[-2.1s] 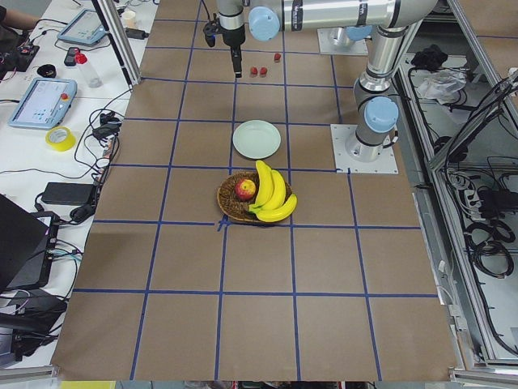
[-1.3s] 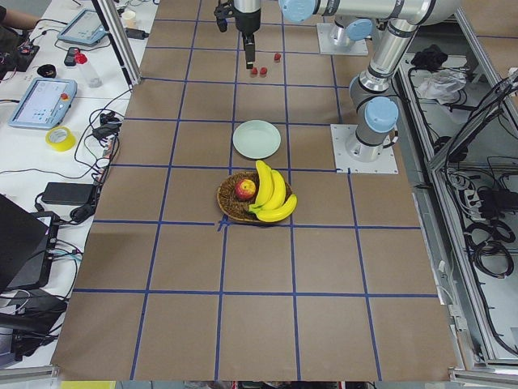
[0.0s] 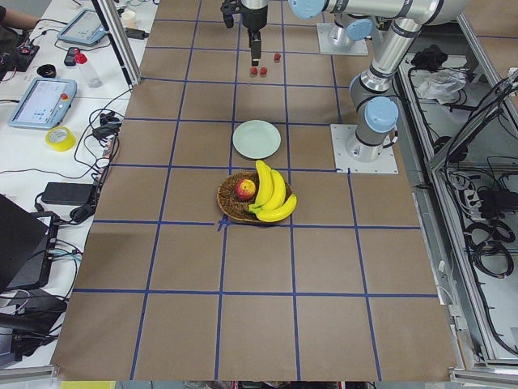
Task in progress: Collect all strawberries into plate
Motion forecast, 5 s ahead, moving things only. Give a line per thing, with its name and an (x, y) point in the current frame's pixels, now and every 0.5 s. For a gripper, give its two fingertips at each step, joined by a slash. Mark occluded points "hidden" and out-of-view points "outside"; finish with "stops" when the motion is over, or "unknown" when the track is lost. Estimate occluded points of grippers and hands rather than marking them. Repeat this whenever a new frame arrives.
red strawberry: (277, 57) (277, 57) (277, 57) (277, 57) (272, 61) (264, 69) (256, 76) (255, 88) (256, 95) stops
robot's right gripper: (252, 25)/(253, 14) (265, 49)/(266, 37) (276, 61)/(276, 50) (276, 62)/(276, 54) (272, 58)/(272, 54) (263, 54)/(264, 51) (253, 76)/(255, 73) (251, 96)/(253, 92) (252, 98)/(255, 93) (249, 84)/(254, 73) (252, 68)/(256, 58)

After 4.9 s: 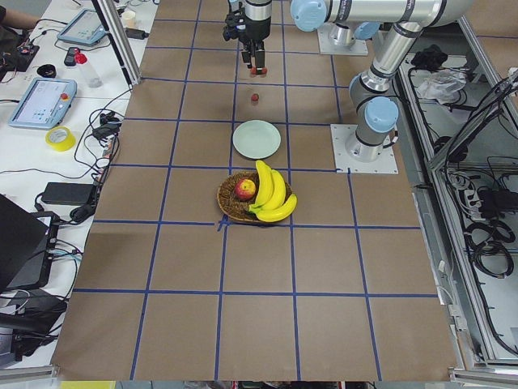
red strawberry: (253, 71) (253, 71) (253, 71) hidden hidden (248, 86) stops
robot's right gripper: (251, 69)/(255, 58) (253, 72)/(258, 62) (253, 77)/(256, 68) (253, 75)/(255, 71) (250, 74)/(253, 70) (249, 88)/(252, 85) (248, 92)/(251, 88) (246, 82)/(253, 73) (255, 72)/(260, 60) (262, 76)/(265, 66) (260, 73)/(261, 69)

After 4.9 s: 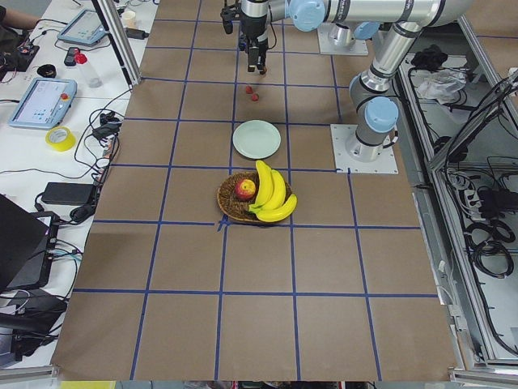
red strawberry: (263, 71) (263, 80) (264, 89) (264, 91) stops
robot's left gripper: (251, 73)/(248, 55) (251, 74)/(249, 57) (254, 74)/(252, 57) (256, 77)/(253, 60) (255, 77)/(252, 61) (252, 74)/(250, 57) (247, 87)/(243, 69) (252, 91)/(246, 76) (256, 97)/(249, 83) (260, 102)/(253, 90) (262, 103)/(257, 95)
robot's right gripper: (262, 74)/(263, 70) (258, 78)/(259, 75) (262, 93)/(264, 90) (260, 94)/(264, 85) (252, 56)/(255, 45) (244, 6)/outside outside stops

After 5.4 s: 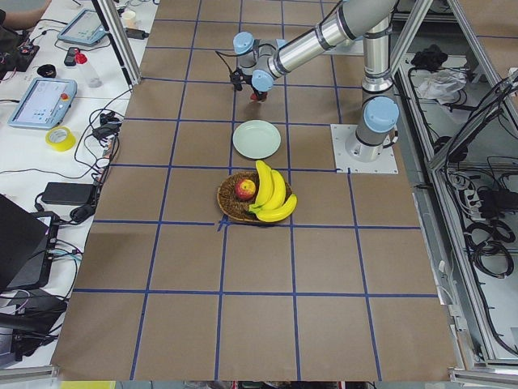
red strawberry: (254, 96) (247, 99) (250, 115) (254, 132) (257, 144) stops
red strawberry: hidden (237, 83) hidden hidden hidden hidden hidden (237, 83) (237, 83) (237, 83) (238, 105)
robot's left gripper: (260, 100)/(258, 96) (253, 103)/(251, 99) (250, 124)/(249, 120) (254, 138)/(253, 133) (246, 126)/(244, 111) (241, 98)/(241, 84) (233, 89)/(234, 73) (233, 89)/(234, 73) (235, 88)/(235, 81) (234, 88)/(234, 82) (234, 109)/(235, 104)

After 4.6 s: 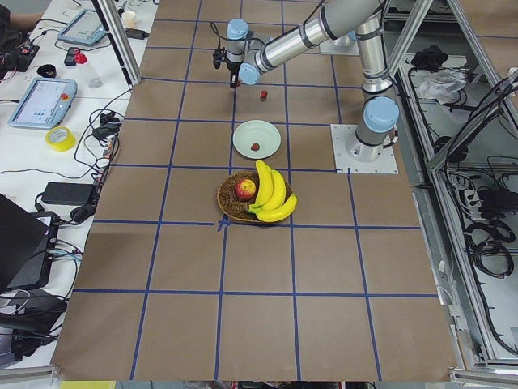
red strawberry: (237, 83) (238, 109) (245, 126) (252, 139) stops
robot's left gripper: (233, 89)/(234, 83) (235, 115)/(236, 109) (243, 136)/(243, 131) (247, 139)/(248, 130) (246, 123)/(247, 108) (253, 101)/(249, 86) (261, 95)/(253, 81) (264, 101)/(255, 89) (265, 100)/(259, 91) (264, 96)/(261, 92) (253, 95)/(250, 91)

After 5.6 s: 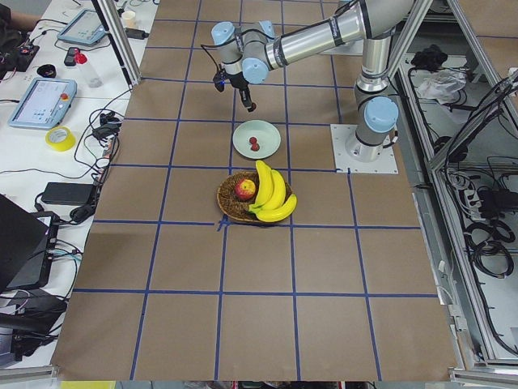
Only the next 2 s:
red strawberry: (253, 140) (253, 140) (250, 142) (247, 144) (243, 147)
red strawberry: (252, 106) (252, 125) (255, 129) (260, 130) (264, 130)
robot's left gripper: (251, 112)/(251, 107) (252, 124)/(252, 118) (248, 123)/(248, 108) (240, 97)/(240, 80) (242, 76)/(242, 58)

